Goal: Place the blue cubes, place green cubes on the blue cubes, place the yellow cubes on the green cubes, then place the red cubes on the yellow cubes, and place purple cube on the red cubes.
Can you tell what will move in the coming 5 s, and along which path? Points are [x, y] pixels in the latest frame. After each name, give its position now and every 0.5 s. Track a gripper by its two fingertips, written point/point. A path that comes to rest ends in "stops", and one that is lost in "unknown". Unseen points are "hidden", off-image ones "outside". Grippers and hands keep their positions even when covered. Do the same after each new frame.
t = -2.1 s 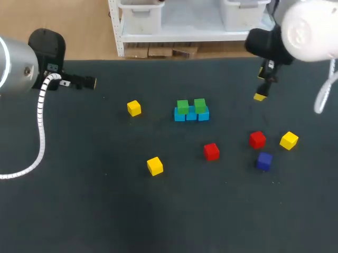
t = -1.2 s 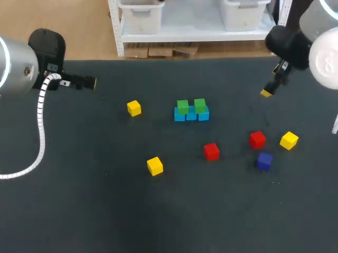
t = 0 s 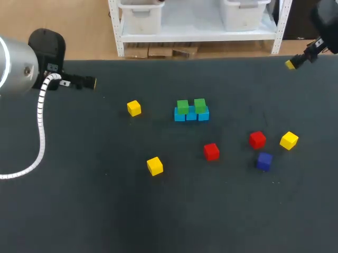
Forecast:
robot's left gripper: [61, 76]/[92, 83] [61, 76]/[92, 83] [61, 76]/[92, 83] [61, 76]/[92, 83] [64, 70]/[96, 80] [106, 96]/[134, 113] [131, 130]/[155, 149] [145, 138]/[166, 160] [152, 139]/[167, 163] [149, 144]/[160, 169] [149, 148]/[162, 172]
robot's right gripper: [290, 65]/[310, 49] [297, 65]/[316, 49] [297, 68]/[315, 52] stops

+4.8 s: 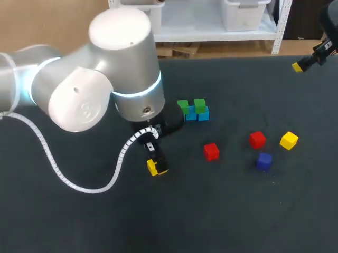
yellow cube: [155, 166] [155, 166] [155, 157] [156, 147] [156, 131] [170, 108] [182, 96] [187, 98] [190, 98] stops
robot's left gripper: [149, 146]/[161, 171] [150, 150]/[162, 174] [145, 153]/[158, 176] [150, 158]/[155, 167] [153, 127]/[156, 136] [165, 101]/[167, 109] [182, 89]/[183, 97] [186, 95]/[186, 102] [189, 92]/[189, 100] [190, 93]/[191, 100] [192, 92]/[192, 99]

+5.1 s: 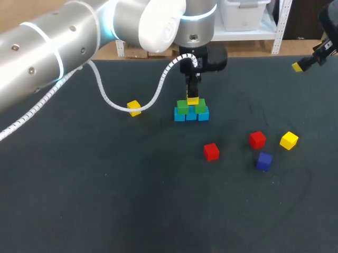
robot's left gripper: [192, 92]/[192, 100] [189, 93]/[190, 100] [190, 93]/[191, 100] [190, 95]/[191, 102] [190, 91]/[192, 105] [180, 76]/[187, 97] [152, 74]/[163, 95] [132, 88]/[144, 109] [129, 102]/[139, 123] [129, 102]/[140, 121] [129, 102]/[140, 121]

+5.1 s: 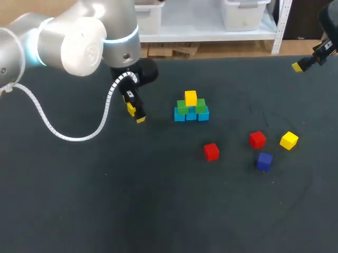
yellow cube: [134, 108] [134, 108] [135, 109] [148, 95] [162, 94] [171, 97] [178, 99] stops
robot's left gripper: [129, 102]/[140, 120] [130, 104]/[140, 119] [132, 107]/[136, 114] [144, 90]/[147, 97] [159, 90]/[161, 97] [171, 93]/[172, 101] [174, 94]/[176, 102] stops

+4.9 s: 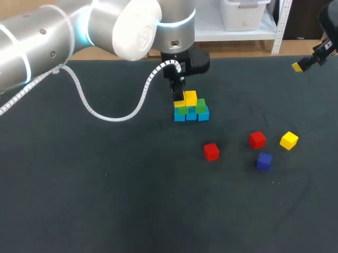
robot's left gripper: [177, 95]/[178, 102] [176, 89]/[180, 109] [169, 84]/[174, 106] [166, 85]/[173, 107] [164, 85]/[169, 108] [163, 93]/[165, 102] [163, 92]/[165, 100] [164, 92]/[166, 100] [166, 91]/[168, 98] stops

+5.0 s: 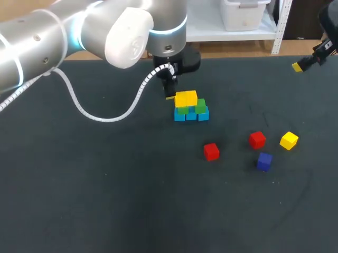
robot's left gripper: [168, 89]/[170, 97] [160, 82]/[166, 99] [147, 64]/[159, 87] [117, 46]/[140, 65] [86, 51]/[118, 64] [50, 57]/[84, 65] [37, 63]/[71, 69] [34, 65]/[68, 69] stops

